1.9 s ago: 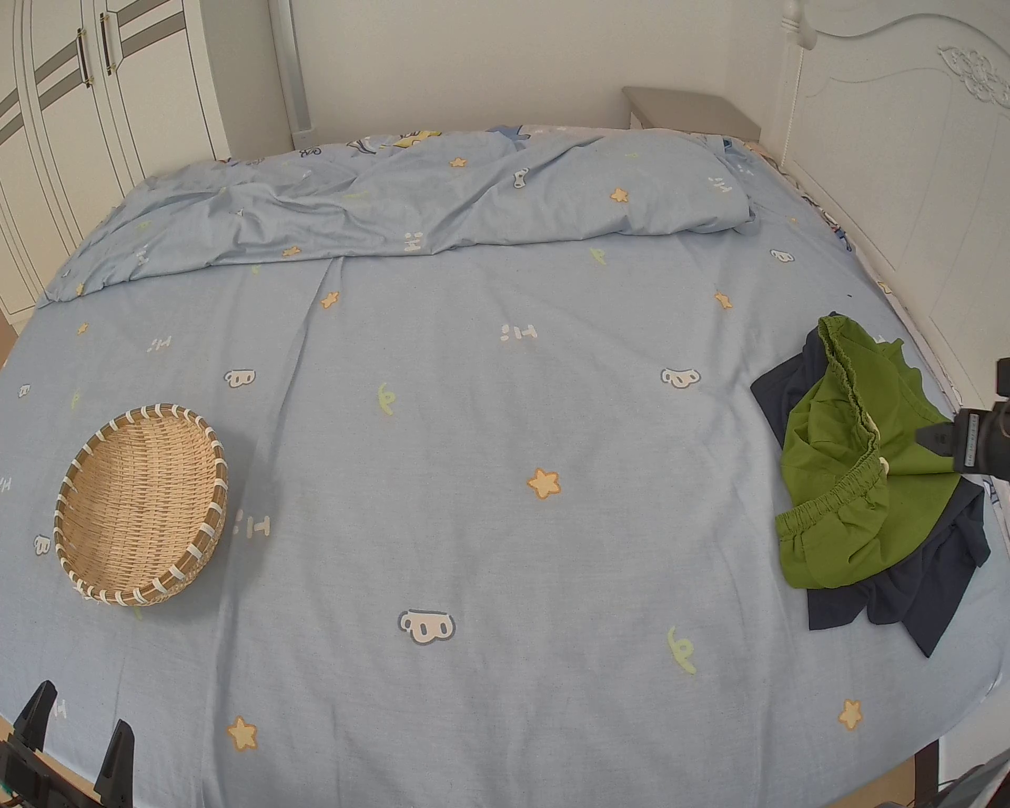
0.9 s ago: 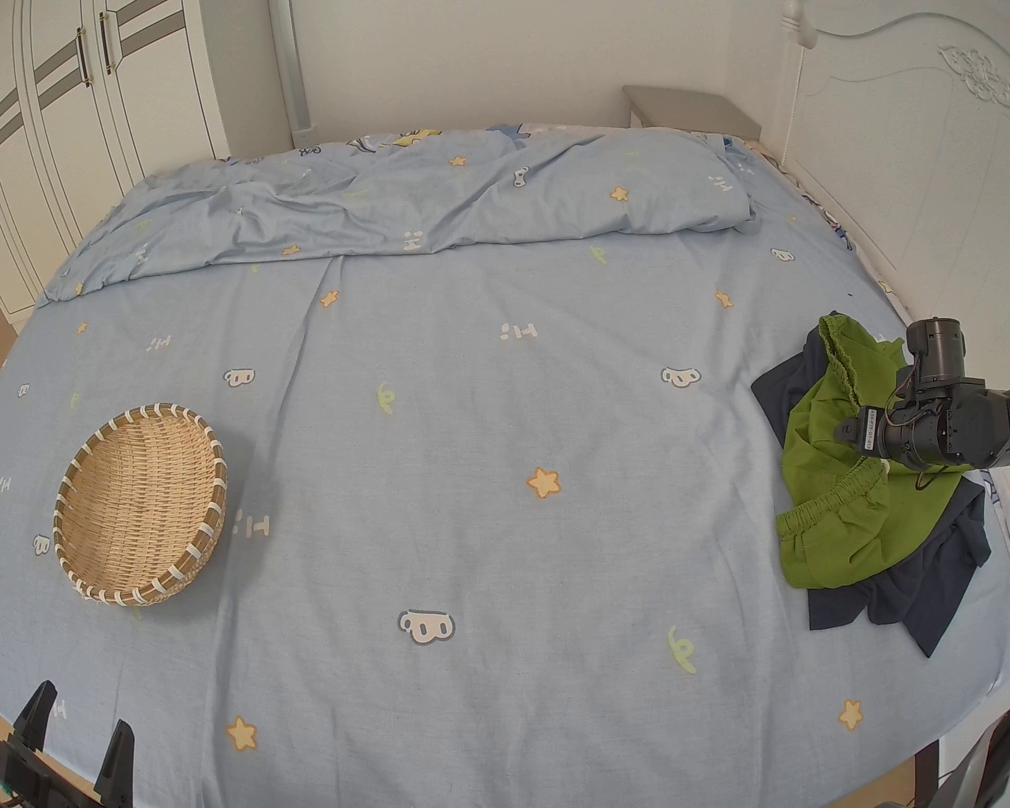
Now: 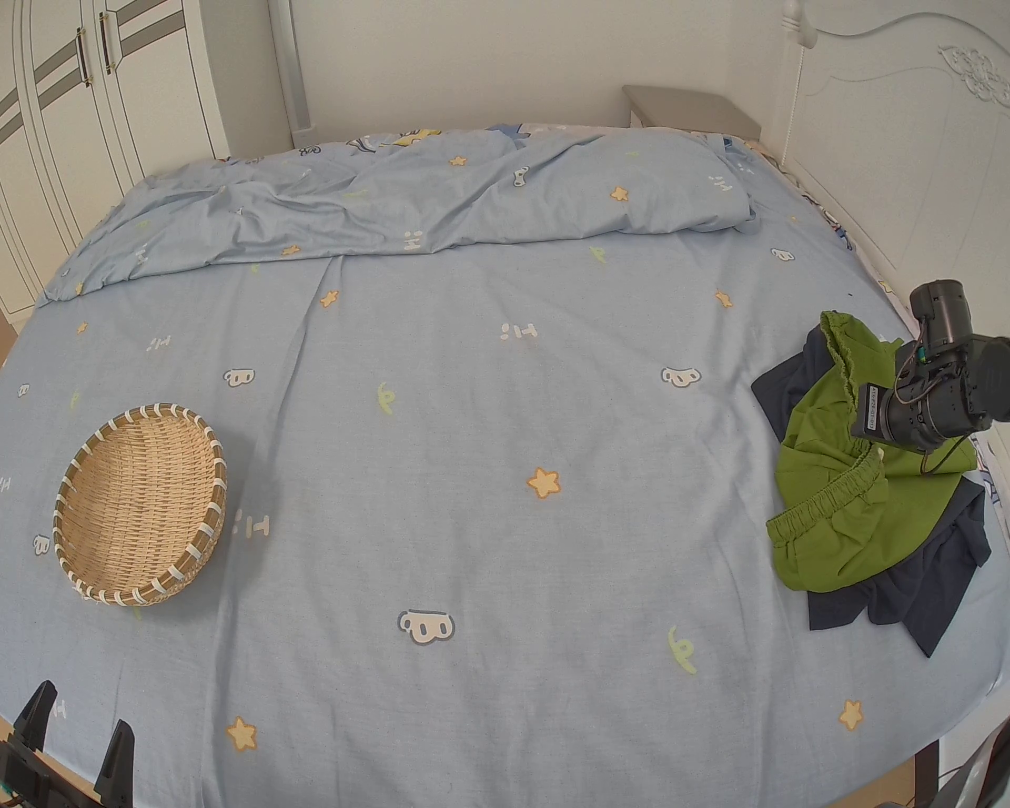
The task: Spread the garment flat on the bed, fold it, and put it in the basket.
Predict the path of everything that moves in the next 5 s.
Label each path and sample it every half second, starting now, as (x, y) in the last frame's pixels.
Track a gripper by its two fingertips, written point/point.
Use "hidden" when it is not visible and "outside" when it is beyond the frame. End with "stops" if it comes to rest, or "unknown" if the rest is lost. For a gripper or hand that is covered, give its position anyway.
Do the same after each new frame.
green shorts: (863, 456) (809, 476) (668, 501) (590, 519) (579, 532) (568, 544) stops
robot's left gripper: (48, 678)/(119, 719) (48, 678)/(119, 719) (48, 678)/(119, 719) (48, 678)/(120, 719) (48, 678)/(120, 719) outside/(44, 675) (121, 584)/(157, 627) (277, 587)/(323, 620) (329, 647)/(367, 671) (340, 631)/(376, 659) (361, 649)/(364, 651)
robot's right gripper: (849, 433)/(854, 435) (757, 377)/(763, 379) (536, 318)/(547, 322) (401, 368)/(412, 370) (356, 417)/(451, 429) (385, 425)/(488, 439) (578, 398)/(659, 429) (716, 406)/(770, 437) (772, 426)/(814, 451) (783, 433)/(822, 457) (784, 433)/(822, 456)

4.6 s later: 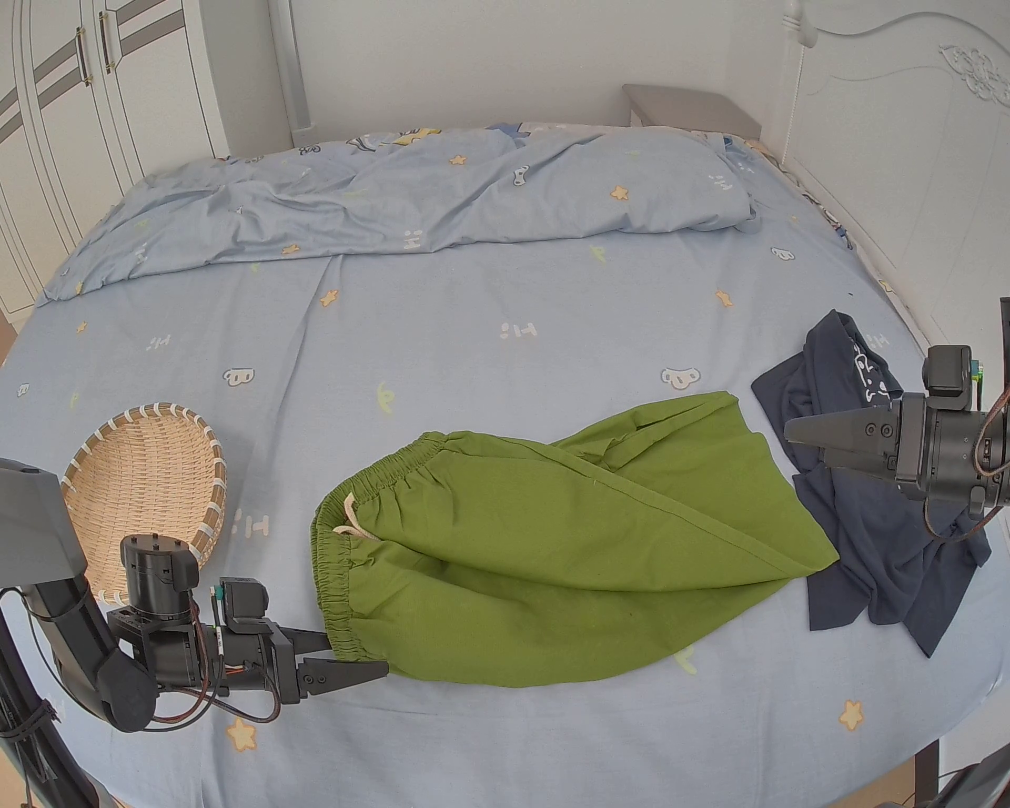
green shorts: (568, 544) (568, 544) (552, 552) (537, 559) (524, 565) (524, 565) (524, 565) (524, 565) (524, 566) (526, 568) (532, 592)
robot's left gripper: (342, 633)/(379, 661) (360, 650)/(364, 652) (308, 668)/(310, 664) (273, 679)/(274, 676) (272, 680)/(273, 677) (272, 676)/(273, 674) (272, 677)/(273, 675) (272, 678)/(273, 676) (274, 682)/(275, 679) (274, 682)/(275, 680) (265, 688)/(266, 684)
robot's right gripper: (784, 433)/(822, 456) (784, 433)/(822, 456) (795, 467)/(836, 486) (803, 620)/(844, 611) (767, 623)/(809, 618) (745, 618)/(787, 613) (723, 609)/(764, 601) (712, 614)/(753, 598) (714, 629)/(754, 610) (737, 611)/(742, 609) (760, 625)/(765, 623)

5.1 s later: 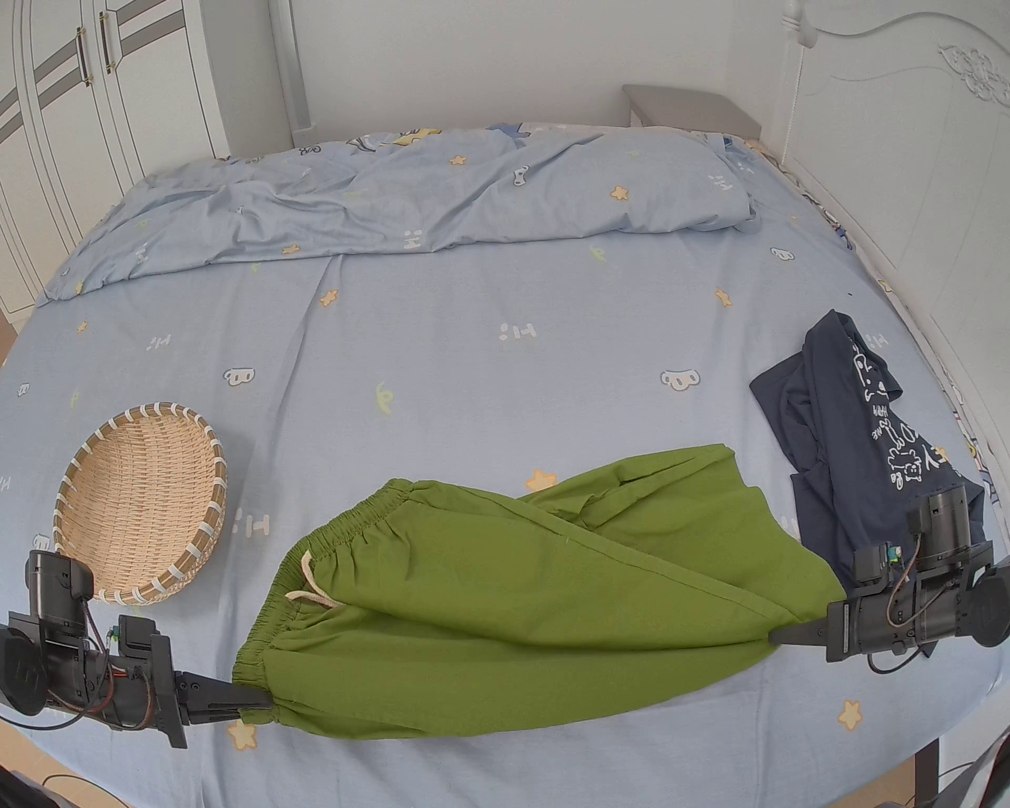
green shorts: (533, 598) (537, 634) (541, 669) (541, 669) (541, 669) (541, 669) (541, 668) (541, 667) (539, 663) (533, 657) (526, 651)
robot's left gripper: (262, 697)/(263, 691) (250, 751)/(253, 749) (239, 769)/(271, 756) (202, 635)/(232, 606) (265, 506)/(313, 476) (339, 509)/(395, 483) (372, 541)/(425, 520) (396, 544)/(400, 542) (341, 491)/(345, 489) (311, 473)/(314, 470) (324, 486)/(327, 484)
robot's right gripper: (768, 635)/(773, 633) (787, 699)/(792, 697) (755, 744)/(793, 720) (788, 682)/(827, 662) (857, 499)/(891, 490) (848, 468)/(880, 455) (839, 473)/(873, 462) (835, 476)/(870, 464) (833, 478)/(868, 467) (824, 520)/(861, 514) (791, 558)/(831, 558)

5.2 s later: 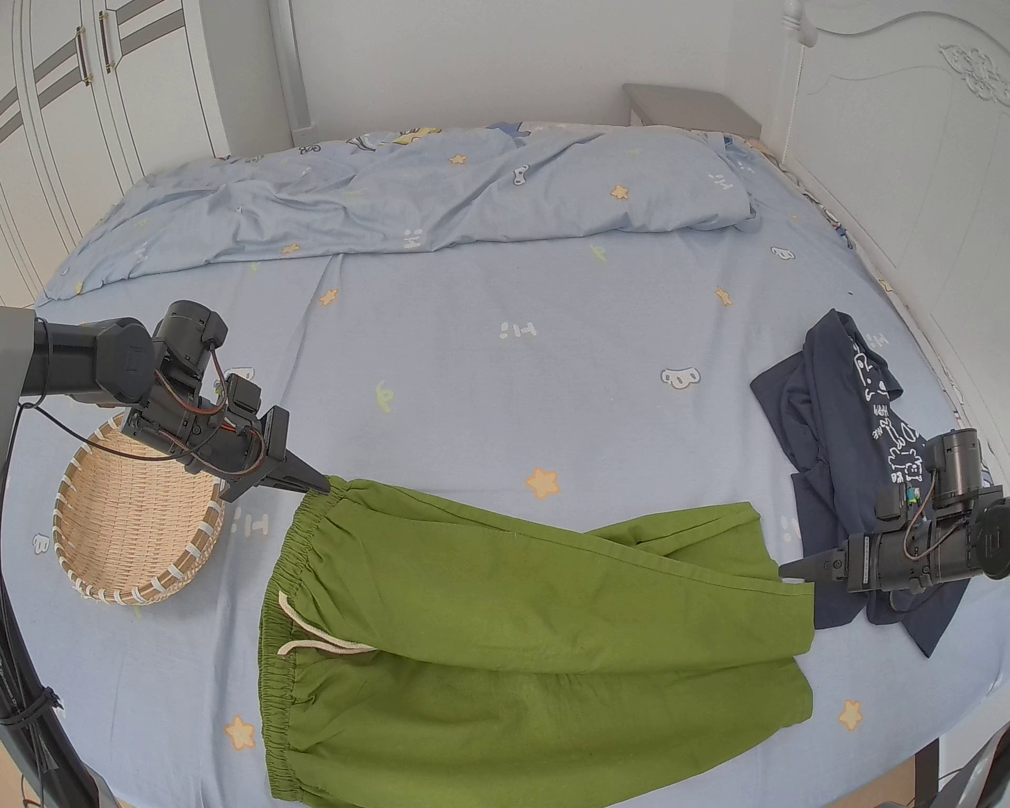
green shorts: (524, 649) (524, 647) (524, 647) (525, 645) (527, 627) (530, 596) (531, 579) (532, 561) (532, 553) (532, 559) (532, 563)
robot's left gripper: (319, 483)/(323, 480) (315, 478)/(318, 476) (315, 478)/(318, 476) (311, 476)/(314, 474) (303, 463)/(306, 460) (284, 429)/(288, 426) (272, 405)/(275, 402) (270, 401)/(273, 399) (276, 391)/(279, 389) (257, 405)/(299, 378) (259, 426)/(302, 386)
robot's right gripper: (776, 573)/(817, 571) (759, 602)/(800, 598) (776, 603)/(782, 602) (781, 597)/(784, 596) (794, 482)/(796, 482) (765, 352)/(769, 353) (722, 310)/(725, 311) (695, 316)/(698, 316) (690, 328)/(693, 328) (667, 331)/(715, 335) (695, 343)/(746, 358)

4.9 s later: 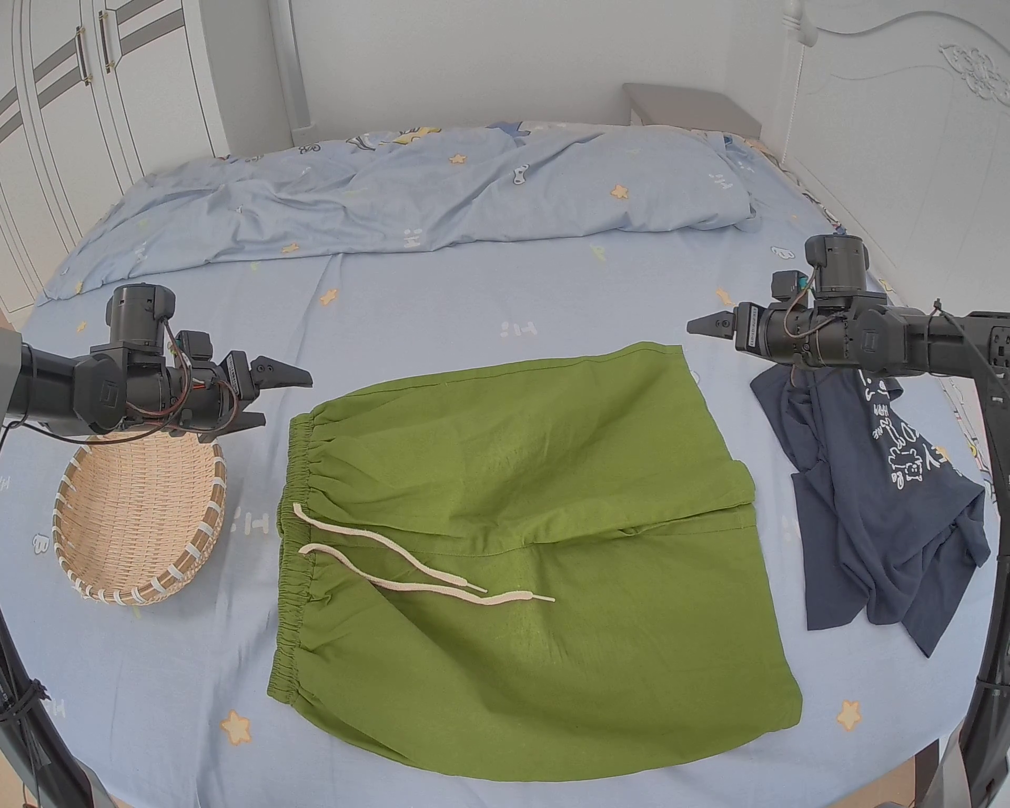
green shorts: (532, 563) (532, 563) (532, 563) (532, 563) (532, 563) (529, 568) (519, 574) stops
robot's left gripper: (260, 414)/(303, 377) (253, 549)/(288, 504) (256, 669)/(285, 657) (278, 683)/(308, 673) (296, 672)/(303, 670) (275, 704)/(278, 702) (255, 716)/(258, 715) stops
robot's right gripper: (685, 331)/(736, 344) (744, 418)/(792, 436) (786, 496)/(829, 510) (792, 494)/(834, 507) (791, 492)/(833, 505) (781, 573)/(824, 577) (774, 715)/(817, 702) (753, 711)/(789, 698) (734, 740)/(762, 730) (728, 750)/(753, 739) (738, 755)/(740, 754)

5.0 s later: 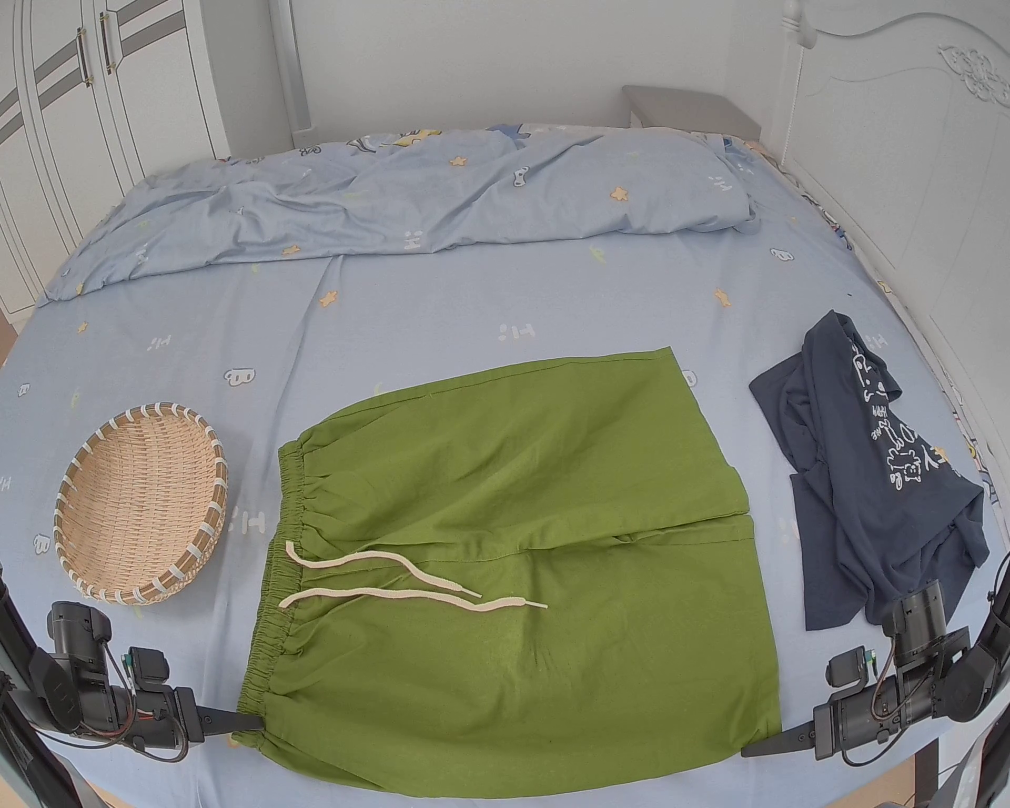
green shorts: (516, 578) (517, 591) (517, 605) (516, 589) (512, 553) (509, 517) (511, 483) (513, 475) (510, 489) (499, 496) (499, 496)
robot's left gripper: (253, 720)/(256, 719) (249, 719)/(252, 718) (255, 762)/(258, 761) (247, 778)/(250, 776) (223, 712)/(226, 710) (205, 587)/(207, 582) (221, 509)/(224, 504) (230, 498)/(233, 492) (239, 499)/(242, 494) (235, 519)/(266, 466) (253, 530)/(287, 478)
robot's right gripper: (738, 755)/(740, 754) (749, 755)/(751, 754) (770, 788)/(772, 787) (785, 788)/(788, 786) (809, 673)/(811, 672) (804, 467)/(806, 469) (749, 362)/(751, 365) (717, 319)/(720, 322) (693, 353)/(696, 356) (662, 367)/(700, 397) (672, 365)/(711, 398)

